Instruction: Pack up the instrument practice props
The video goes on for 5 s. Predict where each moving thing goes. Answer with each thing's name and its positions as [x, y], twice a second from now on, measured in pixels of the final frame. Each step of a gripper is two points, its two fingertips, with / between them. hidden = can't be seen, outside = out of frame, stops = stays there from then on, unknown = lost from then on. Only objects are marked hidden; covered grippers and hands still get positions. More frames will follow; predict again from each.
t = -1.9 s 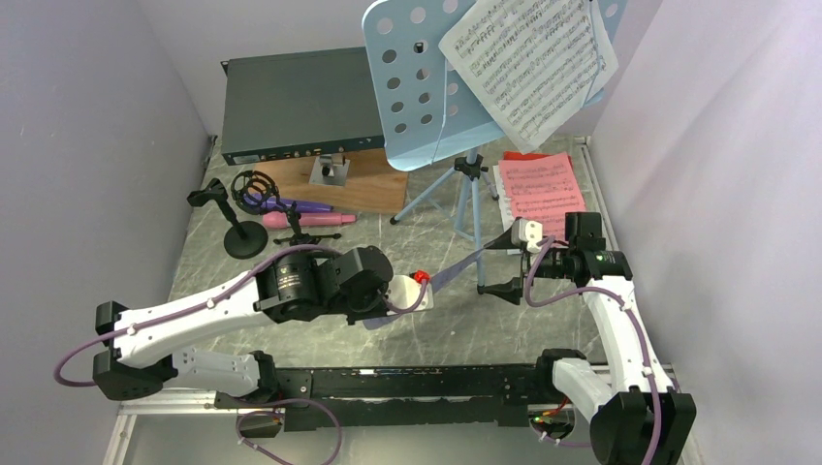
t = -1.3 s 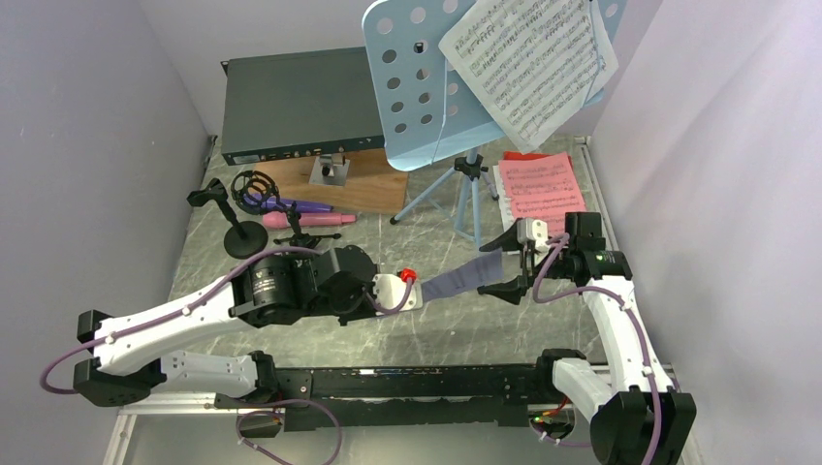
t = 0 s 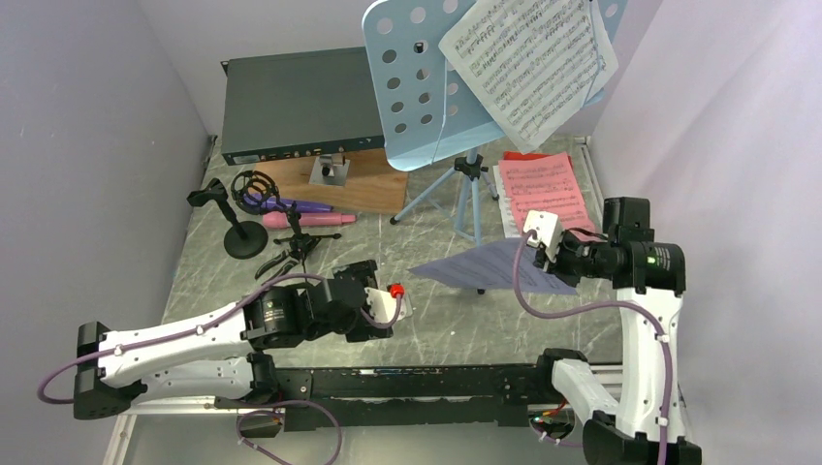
purple sheet of music: [495, 268] [526, 265] [557, 273] [560, 261] [560, 236] [557, 209] [559, 195] stops
robot's right gripper: [535, 264]/[535, 263] [575, 259]/[575, 259] [597, 260]/[597, 259] [587, 225]/[588, 225] [578, 189]/[579, 188] [568, 177]/[569, 175] [566, 175]/[583, 160] [560, 201]/[587, 181] [539, 235]/[565, 209] [517, 275]/[533, 240] [504, 270]/[515, 224]

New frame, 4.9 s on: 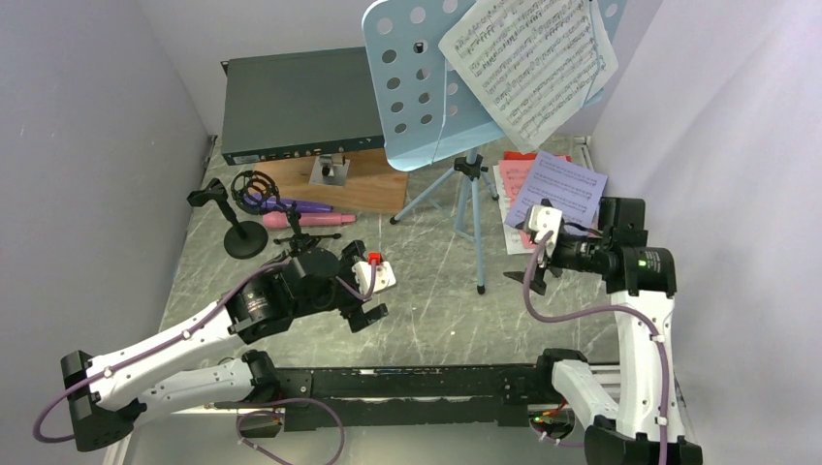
white sheet of music: [528, 54] [528, 54] [528, 54] [528, 54] [528, 54] [527, 57] [517, 73] [500, 97] [485, 120] [475, 124] [470, 121]
robot's left gripper: [371, 267]/[385, 307] [373, 268]/[386, 309] [375, 267]/[389, 307] [374, 266]/[389, 306] [375, 266]/[389, 306] [375, 266]/[389, 306] [377, 264]/[391, 304] [399, 239]/[418, 276] [427, 193]/[453, 215] [439, 175]/[465, 193] [438, 179]/[460, 202]
robot's right gripper: [505, 272]/[516, 227] [501, 236]/[517, 195] [515, 201]/[527, 189] [537, 163]/[540, 156] [534, 143]/[530, 139] [537, 138]/[532, 136] [534, 138]/[534, 138] [518, 174]/[518, 174] [504, 193]/[504, 193] [499, 202]/[499, 201] [499, 202]/[499, 202]

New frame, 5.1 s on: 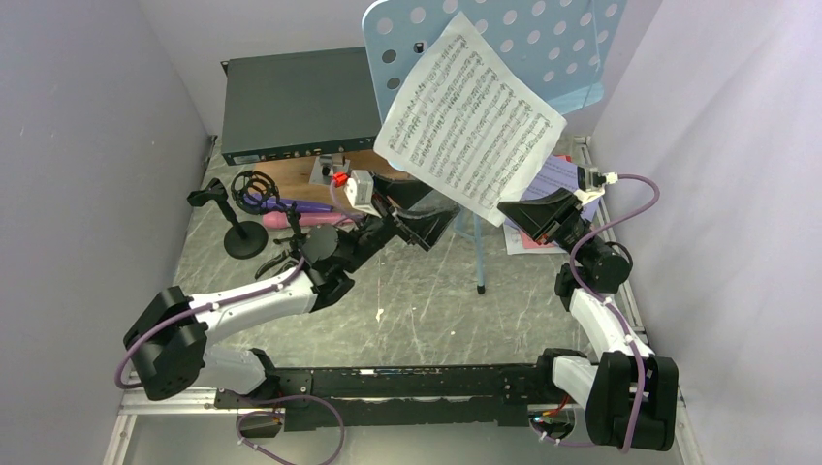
white sheet of music: [470, 121] [471, 136] [471, 140] [463, 156] [456, 171] [451, 206] [451, 244] [451, 262] [453, 268] [456, 267] [463, 246]
robot's left gripper: [437, 182]/[458, 207] [441, 175]/[462, 204] [439, 171]/[452, 182] [444, 174]/[444, 174] [441, 194]/[441, 194] [428, 233]/[428, 233] [419, 265]/[419, 265] [415, 274]/[415, 274] [417, 281]/[417, 281] [424, 280]/[424, 280] [402, 257]/[416, 294]
robot's right gripper: [499, 203]/[499, 202] [499, 203]/[499, 203] [498, 205]/[498, 204] [494, 212]/[493, 211] [483, 246]/[484, 220] [485, 262]/[491, 222] [485, 273]/[492, 234] [485, 274]/[492, 235] [485, 277]/[490, 237] [485, 266]/[486, 252] [497, 245]/[497, 244]

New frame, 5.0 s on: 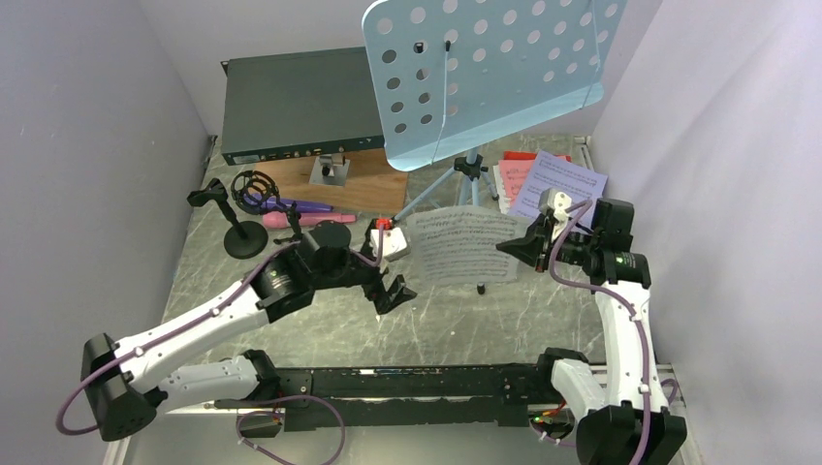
white sheet of music: [464, 245] [505, 230] [546, 215] [553, 203] [551, 207] stops
robot's left gripper: [401, 256]/[415, 294] [368, 255]/[386, 293] [367, 258]/[384, 296] [367, 258]/[383, 297] [367, 260]/[384, 299] [369, 261]/[385, 300] [377, 260]/[396, 292] [405, 253]/[426, 273] [420, 236]/[447, 249] [384, 237]/[414, 257] [346, 240]/[375, 270]
robot's right gripper: [497, 245]/[497, 244] [540, 234]/[541, 234] [577, 217]/[577, 217] [575, 196]/[575, 196] [567, 194]/[588, 189] [550, 192]/[583, 188] [512, 220]/[539, 208] [498, 232]/[516, 219] [507, 194]/[513, 203] [494, 157]/[488, 173] [487, 155]/[483, 170]

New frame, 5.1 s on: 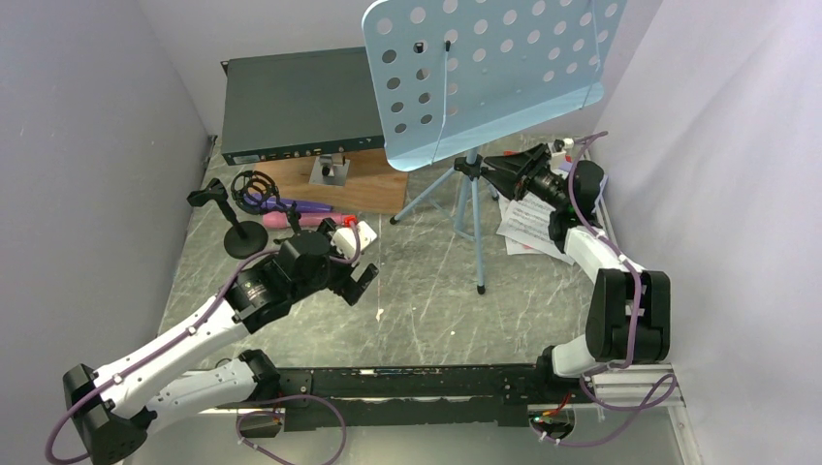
robot's right gripper: [485, 158]/[482, 170] [484, 162]/[484, 163] [484, 160]/[485, 161] [484, 169]/[486, 168] [481, 176]/[483, 174] [481, 175]/[482, 174] [484, 174]/[486, 172] [487, 179]/[495, 173] [495, 179]/[507, 179] [494, 164]/[490, 180] [487, 154]/[482, 169]

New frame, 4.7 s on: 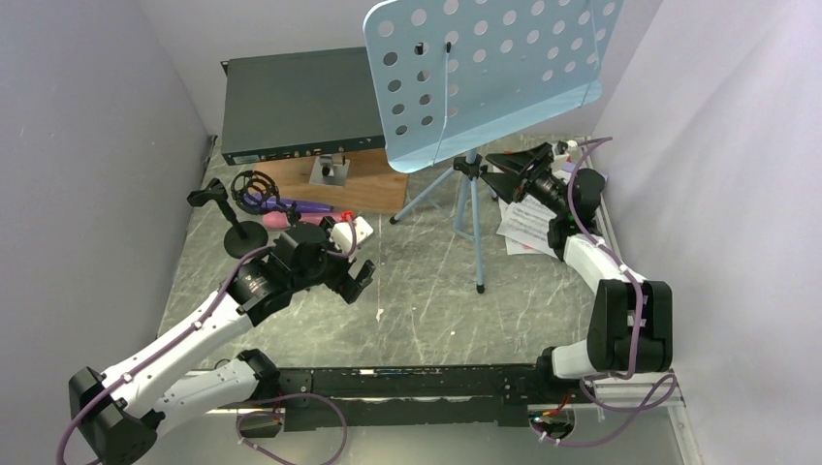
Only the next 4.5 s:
light blue music stand: [485, 105] [485, 105] [485, 105] [485, 105] [485, 105] [485, 105] [484, 105] [480, 108] [477, 118] [475, 129]
robot's left gripper: [344, 249]/[370, 279] [345, 250]/[371, 279] [346, 250]/[371, 280] [354, 250]/[379, 279] [410, 258]/[437, 284] [437, 221]/[476, 231] [460, 213]/[479, 216] [462, 223]/[462, 223] [446, 237]/[446, 237] [446, 242]/[446, 242]
robot's right gripper: [488, 155]/[482, 172] [484, 160]/[482, 167] [482, 163]/[482, 166] [486, 183]/[497, 176] [493, 203]/[510, 188] [500, 202]/[519, 188] [501, 202]/[521, 190] [499, 208]/[519, 190] [479, 231]/[494, 200] [461, 235]/[468, 212]

